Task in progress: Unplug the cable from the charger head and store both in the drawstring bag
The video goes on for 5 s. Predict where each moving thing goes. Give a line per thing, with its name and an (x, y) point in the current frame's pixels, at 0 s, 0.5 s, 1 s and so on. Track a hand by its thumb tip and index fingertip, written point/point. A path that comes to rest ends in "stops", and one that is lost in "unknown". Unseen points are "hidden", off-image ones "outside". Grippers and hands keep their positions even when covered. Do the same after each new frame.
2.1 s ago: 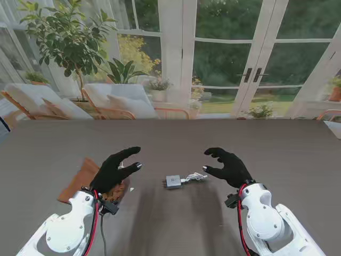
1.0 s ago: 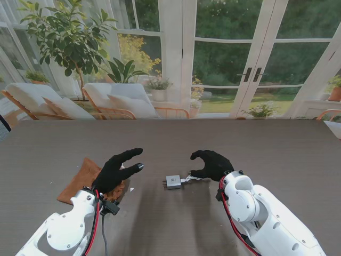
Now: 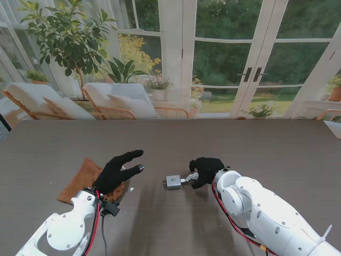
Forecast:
gray charger head: (173, 182) (173, 182) (170, 179) (170, 177) (173, 174) (175, 168) (170, 163) (166, 161) (164, 163) (163, 164) (161, 166)
coiled white cable: (194, 178) (194, 177) (191, 175) (191, 172) (191, 167) (192, 160) (188, 156) (184, 155) stops
left hand: (143, 167)/(142, 152) (143, 168)/(143, 153) (144, 169)/(145, 154) (145, 167)/(146, 154) (146, 165)/(147, 154) (154, 163)/(156, 145) (165, 164)/(171, 143) (170, 167)/(176, 147) (172, 167)/(174, 152) (175, 168)/(173, 155) (175, 172)/(173, 161)
right hand: (193, 187)/(192, 170) (193, 182)/(191, 171) (190, 180)/(188, 170) (188, 176)/(187, 165) (188, 171)/(187, 160) (187, 164)/(186, 153) (183, 160)/(183, 148) (179, 159)/(178, 146) stops

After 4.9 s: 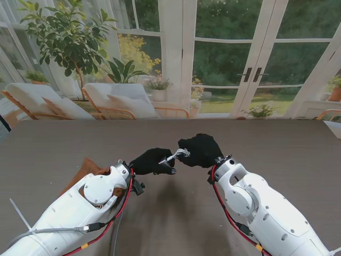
gray charger head: (161, 165) (161, 167) (157, 170) (156, 170) (158, 171) (157, 173) stops
coiled white cable: (183, 154) (183, 156) (186, 154) (190, 150) (193, 147) (194, 145) (193, 144) stops
left hand: (175, 171)/(173, 160) (175, 175)/(173, 163) (170, 178)/(168, 167) (168, 179)/(166, 168) (166, 181)/(167, 170) (163, 182)/(166, 171) (162, 182)/(166, 172) (163, 183)/(168, 172) (164, 180)/(170, 170) (165, 180)/(172, 169) (165, 181)/(172, 168)
right hand: (179, 157)/(180, 145) (180, 159)/(180, 146) (184, 158)/(184, 145) (189, 154)/(189, 141) (191, 151)/(192, 139) (192, 149)/(193, 137) (191, 148)/(192, 136) stops

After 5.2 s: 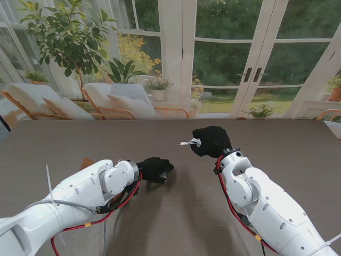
coiled white cable: (194, 142) (193, 142) (192, 141) (191, 142) (192, 142) (194, 142) (194, 142) (194, 142) (189, 139) (178, 141) (176, 143)
brown drawstring bag: (94, 186) (94, 186) (94, 186) (94, 186) (94, 186) (94, 186) (95, 184) (97, 182) (109, 173) (132, 160) (143, 157)
left hand: (165, 181)/(173, 168) (160, 177)/(166, 162) (148, 165)/(151, 149) (119, 171)/(114, 155) (109, 176)/(97, 163) (109, 178)/(97, 168) (109, 177)/(100, 169) (109, 174)/(103, 167) (115, 158)/(110, 152) (137, 143)/(132, 136) (149, 140)/(144, 133)
right hand: (191, 146)/(193, 134) (191, 146)/(193, 134) (190, 146)/(192, 134) (189, 146)/(191, 134) (190, 146)/(192, 135) (191, 146)/(193, 135) (191, 147)/(194, 135) (191, 147)/(193, 135) (186, 144)/(189, 131) (174, 146)/(177, 132) (172, 148)/(174, 134)

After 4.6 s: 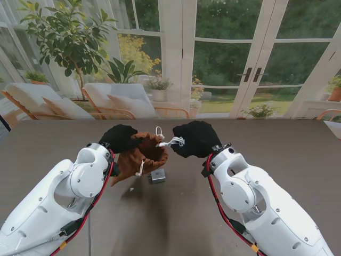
coiled white cable: (176, 142) (176, 144) (176, 145) (178, 148) (179, 150) (179, 151) hidden hidden hidden hidden hidden
brown drawstring bag: (137, 156) (145, 157) (152, 158) (157, 159) (160, 160) (159, 161) (153, 160) (147, 160) (140, 161) (134, 161) (129, 161)
left hand: (143, 140)/(137, 133) (151, 141)/(146, 133) (159, 142)/(154, 134) (163, 143)/(159, 136) (168, 143)/(163, 136) (171, 144)/(166, 137) (163, 143)/(158, 136) (154, 143)/(149, 135) (146, 143)/(141, 135) (138, 144)/(133, 135) (132, 144)/(128, 134)
right hand: (172, 146)/(174, 132) (172, 149)/(173, 134) (174, 150)/(174, 135) (175, 154)/(174, 138) (173, 158)/(174, 140) (175, 160)/(177, 138) (179, 152)/(182, 134) (178, 150)/(182, 135) (171, 160)/(173, 143) (163, 170)/(164, 151) (160, 178)/(158, 157)

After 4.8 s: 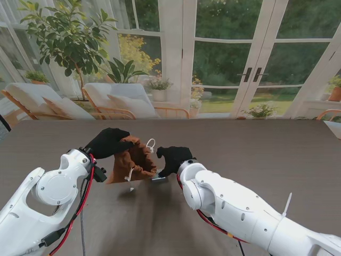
gray charger head: (158, 176) (157, 176) (157, 176) (156, 177) (156, 178) (163, 171) (174, 156) (170, 147) (162, 151) (157, 159) (162, 157)
brown drawstring bag: (130, 161) (128, 161) (126, 162) (127, 164) (128, 165) (128, 165) (126, 166) (136, 164) (141, 162) (144, 163) (144, 164)
left hand: (133, 144)/(129, 134) (130, 144)/(126, 134) (128, 144)/(123, 134) (130, 146)/(125, 136) (130, 147)/(126, 137) (130, 147)/(125, 138) (129, 147)/(125, 138) (142, 146)/(137, 136) (149, 145)/(143, 135) (152, 145)/(147, 136) (154, 148)/(149, 139)
right hand: (159, 175)/(159, 155) (161, 182)/(157, 161) (163, 187)/(155, 166) (162, 186)/(155, 167) (162, 185)/(156, 167) (167, 178)/(165, 161) (176, 164)/(177, 147) (171, 156)/(173, 137) (164, 162)/(165, 142) (159, 168)/(160, 148) (164, 166)/(165, 147)

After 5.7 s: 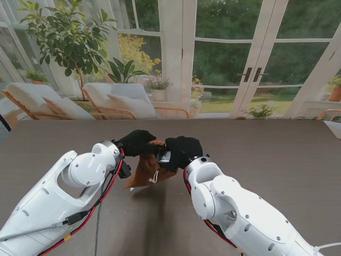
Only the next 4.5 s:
brown drawstring bag: (150, 164) (153, 162) (153, 161) (153, 161) (153, 159) (156, 158) (157, 159) (155, 161) stops
left hand: (160, 148)/(156, 138) (167, 147)/(162, 138) (167, 145)/(163, 136) (165, 144)/(161, 135) (165, 144)/(161, 135) (166, 145)/(162, 136) (168, 147)/(164, 139) (167, 148)/(163, 139) stops

